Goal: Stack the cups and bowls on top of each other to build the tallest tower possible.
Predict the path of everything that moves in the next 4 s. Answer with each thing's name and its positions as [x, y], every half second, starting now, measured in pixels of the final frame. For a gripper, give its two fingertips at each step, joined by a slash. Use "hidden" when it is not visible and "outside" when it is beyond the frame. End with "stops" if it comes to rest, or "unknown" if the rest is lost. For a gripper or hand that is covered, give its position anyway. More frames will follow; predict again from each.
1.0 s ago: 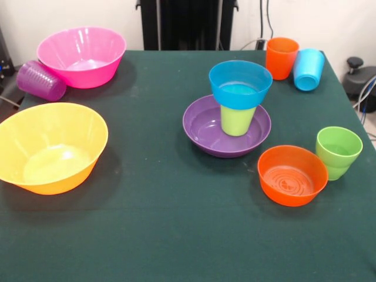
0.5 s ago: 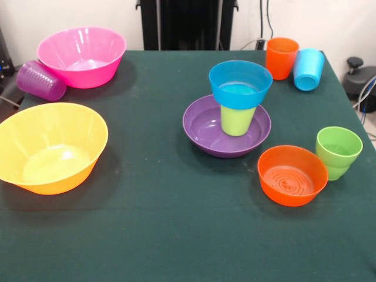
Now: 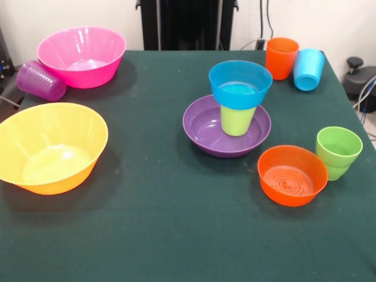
gripper: outside outside outside outside [145, 5]/[145, 5] [158, 23]/[158, 23] [163, 26]/[163, 26] [166, 14]/[166, 14] [170, 16]/[170, 16]

